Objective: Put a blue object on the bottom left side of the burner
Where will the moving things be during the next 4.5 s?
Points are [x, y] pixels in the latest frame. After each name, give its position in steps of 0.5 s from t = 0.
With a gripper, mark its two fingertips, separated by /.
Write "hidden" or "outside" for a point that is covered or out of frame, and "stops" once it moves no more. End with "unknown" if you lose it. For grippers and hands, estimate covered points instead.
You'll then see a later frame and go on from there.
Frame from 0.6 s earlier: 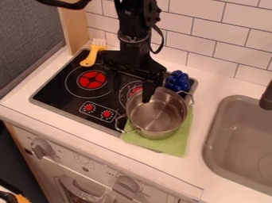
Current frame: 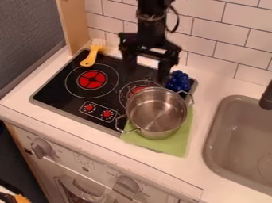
blue toy berry cluster: [178, 82] [177, 82] [176, 82] [173, 78] [143, 70] [77, 82] [56, 89] [47, 91] stops
black robot gripper: [130, 73]/[161, 82] [145, 78]/[175, 85] [161, 83]/[190, 88] [158, 82]/[186, 87] [128, 74]/[157, 79] [63, 87]/[93, 87] [41, 95]/[71, 94] [31, 94]/[61, 93] [31, 79]/[64, 79] [54, 58]/[83, 66]

